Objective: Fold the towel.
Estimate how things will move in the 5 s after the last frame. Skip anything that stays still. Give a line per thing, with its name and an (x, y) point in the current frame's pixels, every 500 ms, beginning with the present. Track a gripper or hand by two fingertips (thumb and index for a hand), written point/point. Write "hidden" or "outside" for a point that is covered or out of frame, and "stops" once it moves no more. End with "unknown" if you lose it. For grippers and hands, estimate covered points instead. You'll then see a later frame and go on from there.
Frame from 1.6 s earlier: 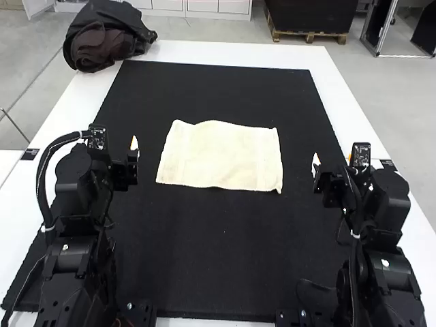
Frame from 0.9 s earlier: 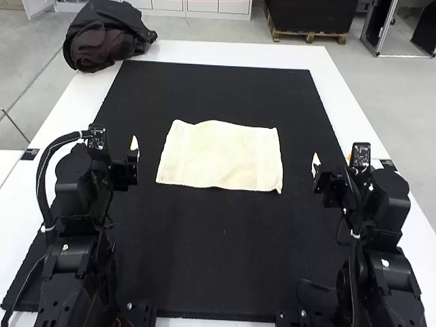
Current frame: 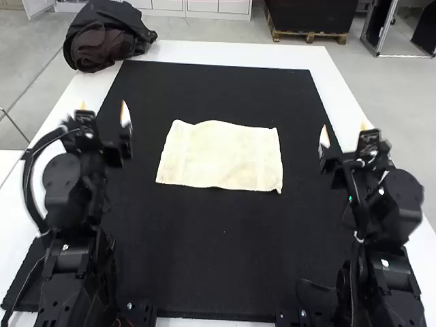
robot's left gripper: (87, 110)/(126, 111) (35, 28)/(89, 26) (81, 4)/(118, 1) (133, 103)/(159, 102) (148, 129)/(171, 127) (152, 123)/(173, 124) (159, 126)/(180, 129) (160, 125)/(181, 127) (160, 122)/(181, 125) (161, 131)/(181, 134) (163, 131)/(179, 134)
robot's right gripper: (325, 132)/(363, 124) (373, 51)/(432, 46) (340, 20)/(373, 25) (306, 108)/(330, 114) (281, 125)/(304, 126) (278, 126)/(299, 126) (273, 128)/(294, 129) (270, 128)/(290, 128) (262, 130)/(281, 128) (263, 133)/(283, 129) (263, 136)/(282, 130)

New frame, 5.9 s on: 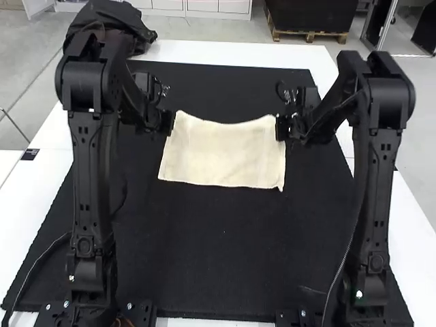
cream towel: (223, 152) (225, 149) (225, 153) (224, 163) (223, 168) stops
robot's left gripper: (173, 124)/(173, 124) (172, 121)/(172, 121) (168, 129)/(168, 129) (166, 149)/(166, 149) (166, 161)/(166, 162) (147, 162)/(170, 167) (139, 160)/(162, 163) (138, 152)/(161, 154) (137, 143)/(160, 143) (135, 140)/(159, 140) (132, 146)/(156, 146)
robot's right gripper: (278, 121)/(278, 121) (283, 116)/(283, 116) (286, 126)/(286, 126) (286, 147)/(286, 147) (283, 169)/(286, 168) (275, 176)/(293, 171) (266, 169)/(283, 163) (267, 171)/(284, 166) (281, 168)/(281, 168) (283, 166)/(283, 166) (284, 149)/(284, 149)

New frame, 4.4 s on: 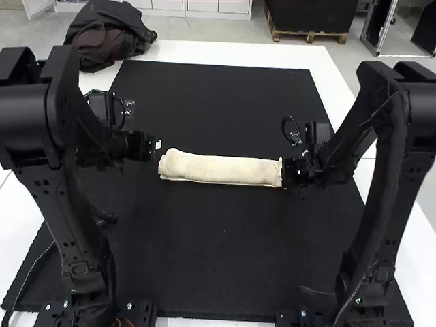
cream towel: (220, 169) (222, 167) (217, 163) (207, 161) (199, 161) (195, 161) (194, 162) stops
robot's left gripper: (136, 140)/(160, 141) (132, 145)/(156, 145) (133, 149)/(156, 149) (128, 150)/(152, 149) (117, 144)/(143, 142) (117, 145)/(143, 144) (118, 146)/(143, 145) stops
robot's right gripper: (282, 168)/(282, 168) (286, 153)/(286, 153) (249, 130)/(249, 130) (218, 124)/(218, 124) (194, 133)/(194, 133) (184, 131)/(184, 131) (177, 128)/(184, 124) (174, 130)/(181, 126) (163, 128)/(171, 125) (175, 96)/(175, 96) (186, 123)/(186, 123)

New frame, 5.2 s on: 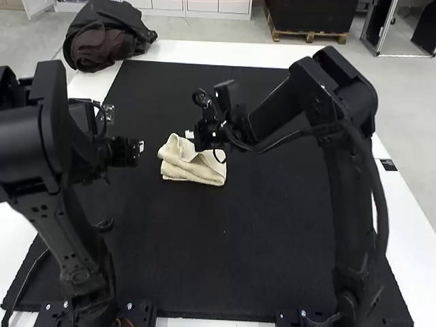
robot's left gripper: (116, 143)/(142, 142) (115, 141)/(141, 139) (115, 139)/(141, 138) (115, 137)/(141, 135) (115, 141)/(142, 139) (115, 140)/(141, 138) (115, 141)/(142, 138) (115, 140)/(141, 137) (115, 139)/(142, 136) (114, 98)/(141, 94) (129, 40)/(161, 41)
robot's right gripper: (186, 129)/(186, 129) (186, 139)/(186, 139) (180, 148)/(180, 148) (169, 157)/(169, 157) (165, 161)/(165, 161) (160, 136)/(160, 136) (177, 129)/(177, 129) (182, 150)/(182, 150) (185, 157)/(185, 157) (205, 57)/(205, 57) outside

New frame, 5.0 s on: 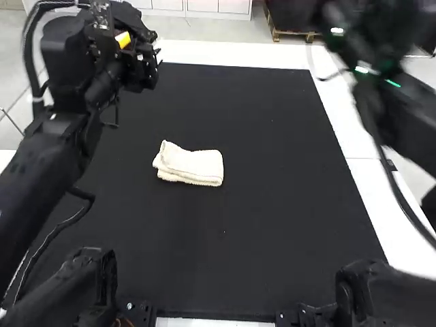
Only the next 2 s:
human hand: outside outside outside (318, 102)/(309, 106) (405, 108)/(390, 112)
robot's left gripper: (129, 40)/(161, 41) (91, 32)/(133, 38) (85, 33)/(130, 43) (103, 77)/(143, 89) (115, 135)/(148, 138)
robot's right gripper: outside outside (381, 18)/(423, 9) (337, 100)/(378, 101) (321, 153)/(356, 153)

